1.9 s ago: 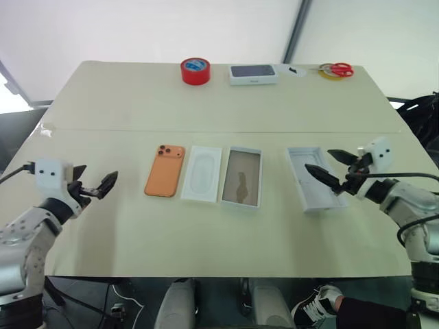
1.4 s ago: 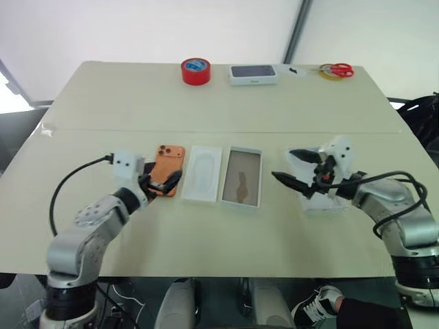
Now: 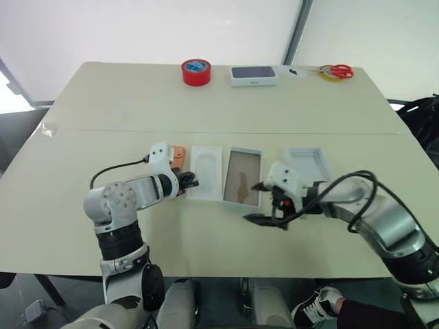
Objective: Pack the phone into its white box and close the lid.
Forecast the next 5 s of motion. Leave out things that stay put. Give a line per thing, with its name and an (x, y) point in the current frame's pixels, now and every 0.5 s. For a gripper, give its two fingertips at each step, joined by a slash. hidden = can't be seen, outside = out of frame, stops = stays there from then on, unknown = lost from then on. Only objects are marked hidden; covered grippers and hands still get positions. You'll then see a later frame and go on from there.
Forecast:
white insert tray: (205, 173) (198, 163) (208, 166) (222, 173) (231, 181) (229, 183) (227, 186) stops
white box base with brown interior: (242, 178) (241, 180) (237, 184) (232, 188) (230, 191) stops
left gripper: (199, 184)/(195, 175) (189, 171)/(186, 165) (198, 175)/(196, 167) (211, 183)/(210, 173) (217, 192)/(216, 180) (203, 196)/(196, 183) (189, 200)/(175, 186) (180, 204)/(162, 188) (178, 204)/(160, 188) (164, 186)/(154, 182) (167, 176)/(157, 180)
right gripper: (243, 217)/(251, 188) (236, 215)/(240, 204) (243, 208)/(248, 194) (253, 202)/(260, 179) (256, 195)/(263, 168) (244, 184)/(248, 167) (231, 174)/(233, 165) (220, 173)/(221, 170) (215, 189)/(215, 186) (198, 180)/(199, 177) (180, 179)/(181, 176)

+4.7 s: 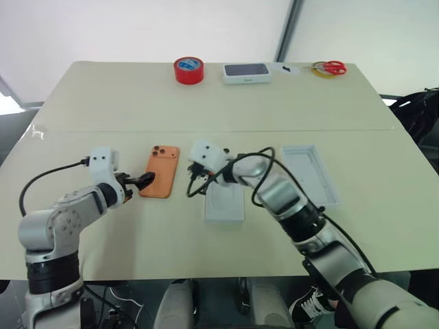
orange phone: (160, 171) (165, 172) (169, 167) (171, 166) (172, 165) (174, 163) (193, 168) (215, 181) (228, 189) (229, 191) (234, 191)
left gripper: (155, 174)/(150, 178) (174, 177)/(161, 182) (186, 180)/(173, 183) (178, 174)/(169, 177) (171, 168)/(165, 172) (163, 162)/(160, 167) (187, 166)/(184, 171) (214, 176)/(210, 181) (218, 180)/(215, 185) (191, 181)/(188, 186) (215, 192)/(213, 194)
right gripper: (188, 170)/(189, 167) (174, 185)/(175, 182) (176, 185)/(177, 182) (184, 181)/(185, 178) (194, 175)/(196, 173) (204, 170)/(206, 167) (228, 170)/(230, 167) (246, 173)/(247, 171) (256, 175)/(257, 173) (256, 177)/(257, 175) (254, 190)/(255, 188)

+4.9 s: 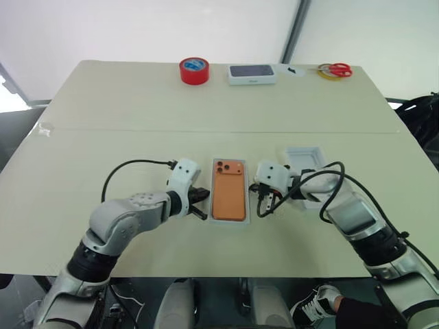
orange phone: (229, 191) (253, 194) (276, 202) (283, 205) (283, 205) (282, 204) (282, 204) (282, 204) (282, 204) (282, 204) hidden
white box base with brown interior: (230, 191) (253, 195) (276, 204) (284, 207) (283, 206) (282, 205) (282, 205) (282, 205) (282, 205) (282, 205) hidden
white box lid with phone picture: (315, 178) (323, 182) (325, 181) (325, 180) (326, 178) (327, 176) (265, 150) (240, 178) (249, 191) (268, 195) (273, 197)
left gripper: (210, 192)/(208, 194) (234, 193)/(232, 195) (255, 204)/(252, 205) (257, 206)/(254, 208) (250, 207)/(248, 209) (243, 209)/(241, 210) (211, 173)/(209, 175) (212, 171)/(210, 173) (241, 182)/(239, 184) (270, 186)/(268, 188) (264, 189)/(262, 190)
right gripper: (249, 188)/(250, 186) (274, 194)/(274, 192) (295, 199)/(296, 197) (304, 201)/(305, 199) (305, 193)/(306, 191) (305, 185)/(308, 183) (255, 152)/(258, 153) (233, 178)/(236, 179) (257, 180)/(260, 181) (298, 169)/(302, 171) (300, 176)/(309, 184)

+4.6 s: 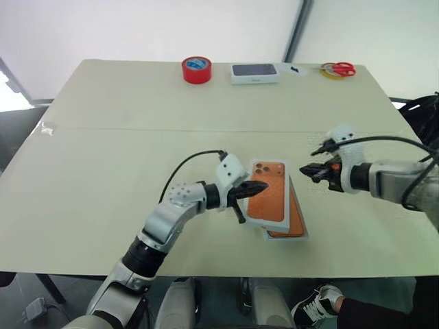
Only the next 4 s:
white box lid with phone picture: (268, 195) (274, 197) (281, 200) (284, 201) (284, 201) (285, 202) (285, 202) (287, 205) (288, 206)
left gripper: (268, 184)/(266, 186) (263, 190)/(261, 191) (258, 195)/(256, 196) (258, 197)/(256, 199) (259, 197)/(257, 199) (260, 199)/(258, 200) (261, 199)/(259, 200) (266, 194)/(264, 196) (272, 190)/(270, 192)
right gripper: (300, 169)/(312, 179) (300, 178)/(308, 185) (300, 187)/(303, 191) (302, 190)/(303, 193) (301, 188)/(303, 192) (301, 190)/(303, 193) (302, 193)/(303, 195) (300, 207)/(302, 207) (296, 217)/(298, 216)

